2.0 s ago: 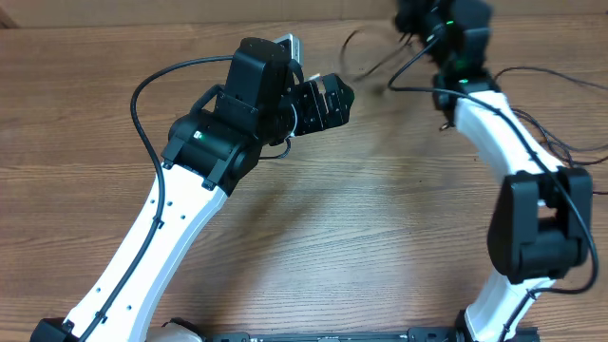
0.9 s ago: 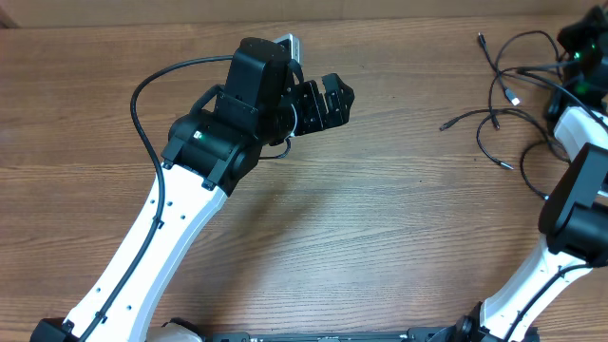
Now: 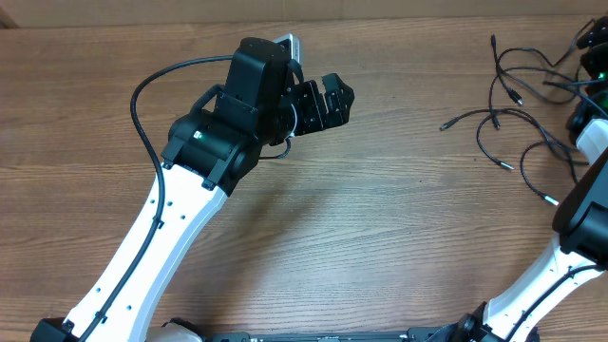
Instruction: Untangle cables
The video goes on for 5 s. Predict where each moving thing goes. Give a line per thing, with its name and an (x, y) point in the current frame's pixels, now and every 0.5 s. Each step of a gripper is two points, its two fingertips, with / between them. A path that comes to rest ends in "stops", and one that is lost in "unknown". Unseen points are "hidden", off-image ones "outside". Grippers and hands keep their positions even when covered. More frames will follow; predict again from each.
robot's left gripper: (304, 108)/(351, 94) (303, 108)/(351, 94) (304, 108)/(351, 94) (303, 108)/(351, 94) (303, 108)/(351, 94) (308, 82)/(354, 63) (298, 112)/(344, 91) (297, 115)/(343, 94) (291, 131)/(337, 110) (264, 145)/(315, 131) (229, 119)/(287, 117)
robot's right gripper: outside outside/(554, 0) outside (410, 7)/(460, 14) (407, 28)/(456, 32) stops

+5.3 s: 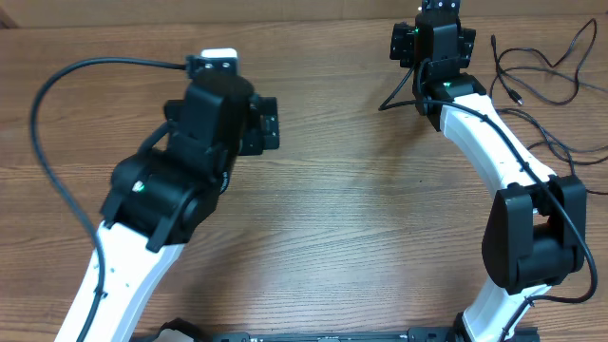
robot's left gripper: (202, 107)/(264, 104) (160, 103)/(225, 91) (155, 104)/(218, 90) (151, 117)/(211, 103) (151, 115)/(207, 101) (138, 135)/(188, 122) (129, 153)/(176, 140) (125, 164)/(171, 151) (121, 185)/(163, 176) (120, 192)/(160, 181) (120, 201)/(159, 186)

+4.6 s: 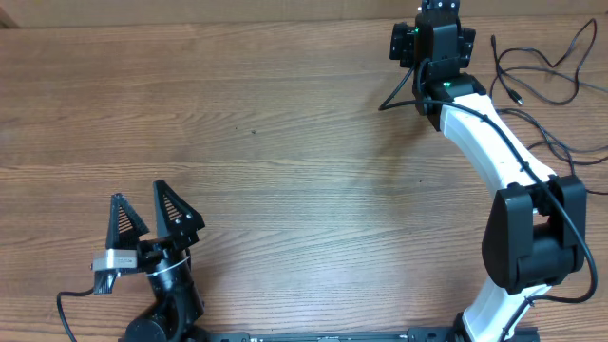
robot's left gripper: (121, 193)/(161, 181) (118, 203)/(158, 188) (124, 204)/(165, 186) (122, 212)/(163, 187) (129, 217)/(171, 192) (139, 207)/(188, 192) (160, 200)/(213, 199) (162, 200)/(215, 200) stops

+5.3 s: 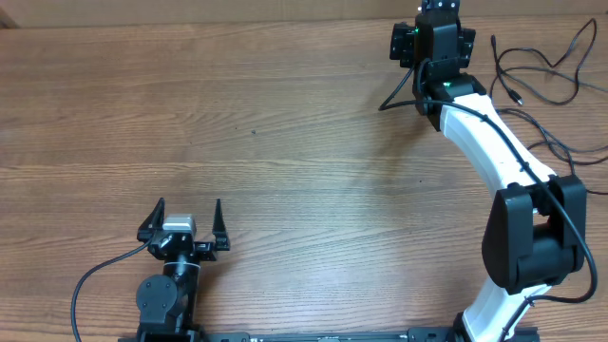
robot's right gripper: (407, 28)/(456, 32) (407, 28)/(456, 32) (407, 28)/(456, 32) (407, 28)/(456, 32) (407, 28)/(456, 32) (407, 28)/(456, 32) (407, 30)/(455, 34) (394, 33)/(443, 35) (366, 69)/(414, 52) (373, 82)/(420, 63) (371, 90)/(418, 75)

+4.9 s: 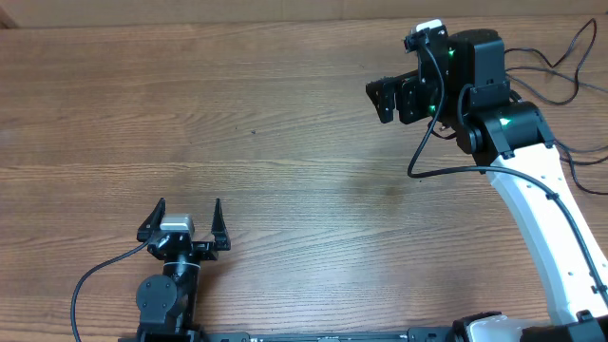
robot's right gripper: (371, 89)/(418, 72) (378, 95)/(426, 80) (383, 110)/(431, 93) (386, 138)/(434, 119) (389, 153)/(436, 132) (393, 177)/(440, 154) (396, 192)/(443, 169) (399, 194)/(447, 172) (401, 200)/(449, 179) (410, 201)/(459, 184) (433, 193)/(484, 185)

